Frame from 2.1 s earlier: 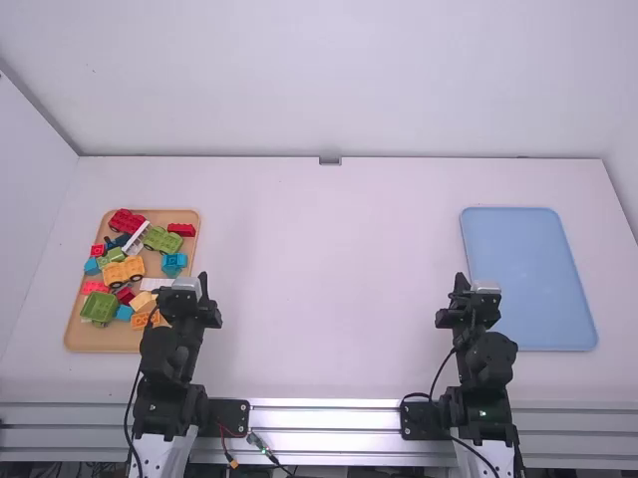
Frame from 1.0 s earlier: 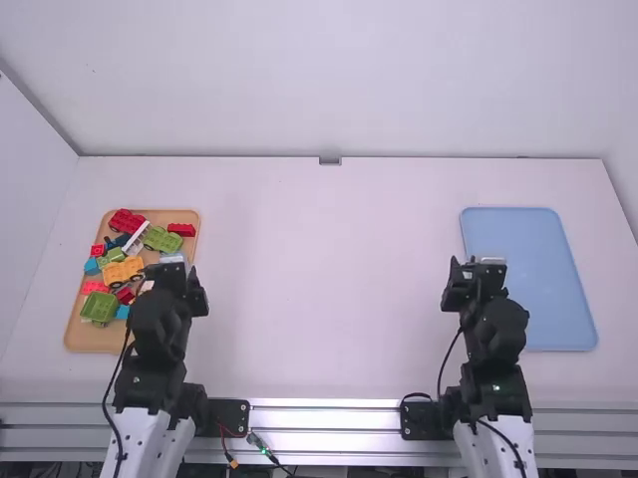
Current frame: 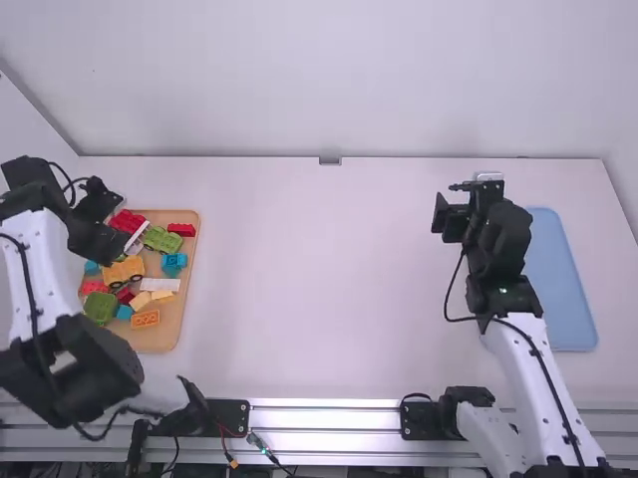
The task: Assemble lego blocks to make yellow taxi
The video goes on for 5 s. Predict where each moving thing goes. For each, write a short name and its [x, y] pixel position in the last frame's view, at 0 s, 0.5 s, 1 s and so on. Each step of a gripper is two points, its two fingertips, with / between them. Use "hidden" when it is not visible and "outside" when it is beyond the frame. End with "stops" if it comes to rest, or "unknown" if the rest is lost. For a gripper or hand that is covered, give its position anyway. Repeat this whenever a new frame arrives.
yellow wheeled car base: [124, 271] [124, 271] [124, 271] [124, 271] [124, 271] [124, 271] [130, 263] [139, 249] [149, 236] [235, 230] [303, 241]
robot's left gripper: [81, 234]/[119, 252] [79, 229]/[102, 262] [109, 241]/[117, 275] [130, 251]/[133, 279] [128, 257]/[133, 282] [132, 259]/[137, 284] [135, 263]/[139, 284] [134, 259]/[138, 278] [161, 226]/[166, 244] [245, 222]/[248, 242] [318, 229]/[318, 251]
robot's right gripper: [438, 194]/[483, 191] [427, 182]/[476, 179] [413, 183]/[460, 179] [409, 185]/[456, 181] [409, 184]/[456, 179] [408, 184]/[455, 179] [402, 183]/[449, 177] [402, 183]/[449, 177] [405, 183]/[452, 177] [410, 185]/[458, 176] [433, 185]/[481, 182]

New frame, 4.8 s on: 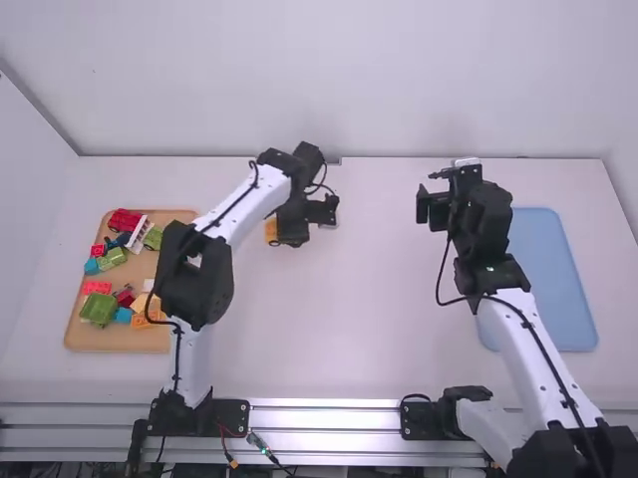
yellow wheeled car base: [285, 231] [330, 257] [327, 274] [325, 285] stops
robot's left gripper: [295, 223]/[296, 244] [341, 249]/[340, 272] [342, 267]/[344, 289] [331, 269]/[335, 305] [294, 209]/[306, 245] [148, 191]/[184, 208] [108, 233]/[143, 249] [91, 253]/[126, 268] [114, 263]/[146, 282] [122, 288]/[147, 306] [131, 289]/[149, 302]
robot's right gripper: [422, 186]/[471, 179] [442, 188]/[490, 188] [449, 187]/[497, 187] [439, 186]/[487, 184] [440, 185]/[487, 183] [438, 177]/[487, 174] [430, 177]/[478, 173] [435, 174]/[484, 170] [438, 162]/[489, 158] [440, 158]/[491, 153] [433, 156]/[484, 150]

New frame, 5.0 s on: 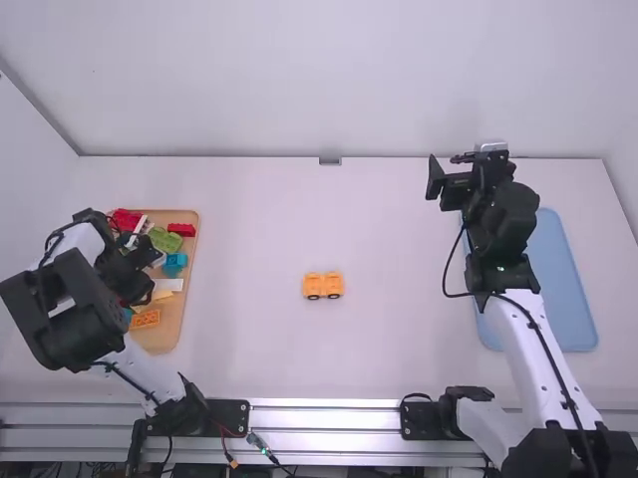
robot's left gripper: [131, 289]/[149, 302] [135, 296]/[150, 305] [132, 298]/[147, 309] [135, 301]/[150, 311] [139, 304]/[146, 309] [126, 289]/[135, 293] [178, 246]/[187, 251] [267, 256]/[270, 265] [283, 278]/[293, 281] [279, 280]/[288, 274] [273, 291]/[276, 281]
robot's right gripper: [433, 156]/[484, 150] [433, 156]/[484, 150] [433, 156]/[484, 150] [433, 156]/[484, 150] [433, 156]/[484, 150] [432, 156]/[484, 150] [432, 157]/[483, 151] [430, 163]/[480, 157] [429, 166]/[479, 159] [437, 171]/[487, 165] [432, 172]/[482, 164]

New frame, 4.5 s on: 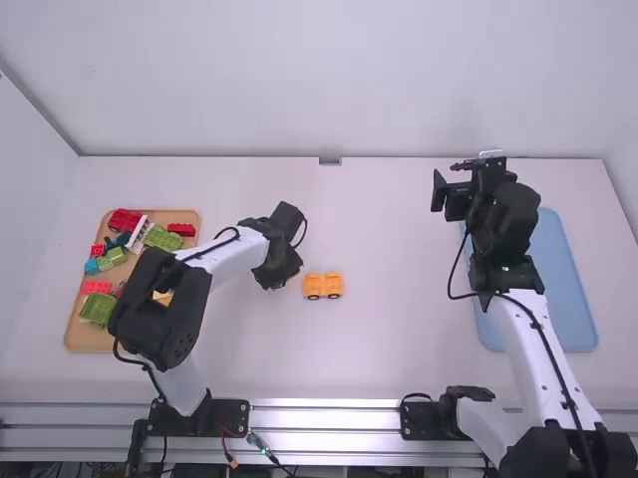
robot's left gripper: [279, 280]/[288, 274] [273, 291]/[276, 281] [266, 286]/[266, 276] [270, 294]/[270, 284] [263, 303]/[273, 268] [249, 228]/[289, 231] [275, 225]/[276, 261] [270, 247]/[264, 286] [273, 264]/[271, 302] [274, 276]/[272, 308] [275, 279]/[273, 297]
robot's right gripper: [437, 171]/[487, 165] [432, 172]/[482, 164] [430, 173]/[480, 165] [428, 173]/[478, 165] [428, 174]/[477, 166] [426, 180]/[475, 173] [422, 183]/[469, 175] [356, 255]/[372, 217] [346, 296]/[345, 258] [340, 297]/[337, 258] [335, 297]/[332, 258]

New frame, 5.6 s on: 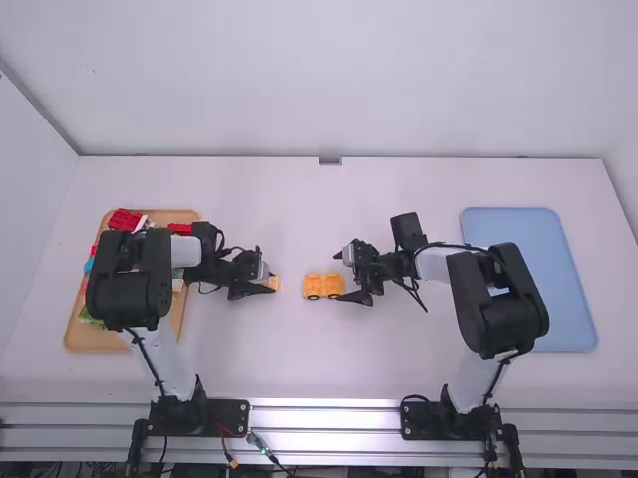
pale yellow lego block: [270, 283] [284, 272] [293, 271] [302, 270] [311, 269] [309, 273] [306, 278] [307, 279] [310, 280] stops
robot's left gripper: [276, 278]/[275, 288] [292, 268]/[291, 279] [318, 274]/[318, 285] [319, 276]/[319, 286] [315, 262]/[316, 273] [308, 267]/[309, 278] [309, 274]/[311, 285] [312, 274]/[313, 285] [315, 276]/[316, 287] stops
robot's right gripper: [337, 297]/[334, 259] [332, 302]/[329, 267] [331, 300]/[330, 268] [330, 295]/[330, 273] [321, 298]/[321, 263] [318, 294]/[319, 272] [323, 295]/[323, 274] stops

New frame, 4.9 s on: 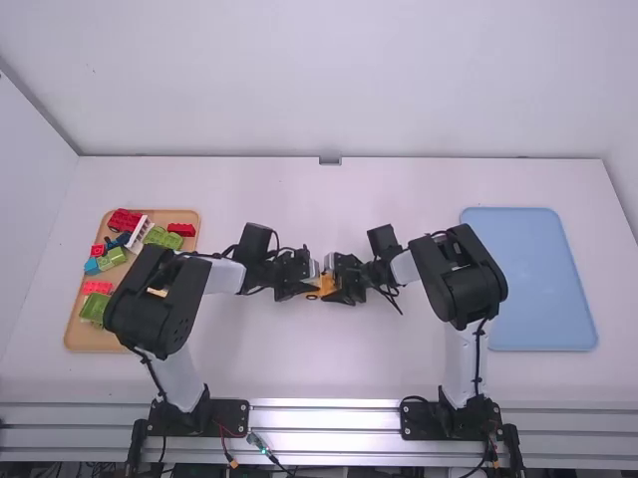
robot's left gripper: [318, 277]/[318, 288] [316, 268]/[319, 293] [319, 270]/[319, 270] [315, 285]/[315, 285] [318, 283]/[318, 283] [319, 279]/[319, 279] [303, 247]/[312, 282] [224, 197]/[257, 219] [159, 254]/[200, 247] [160, 286]/[182, 252] [162, 299]/[170, 271]
robot's right gripper: [323, 298]/[322, 277] [323, 299]/[322, 276] [323, 299]/[322, 276] [323, 299]/[322, 276] [322, 299]/[321, 275] [323, 295]/[323, 275] [323, 292]/[323, 272] [322, 297]/[326, 264] [345, 279]/[356, 245] [347, 267]/[359, 232] [348, 267]/[360, 232]

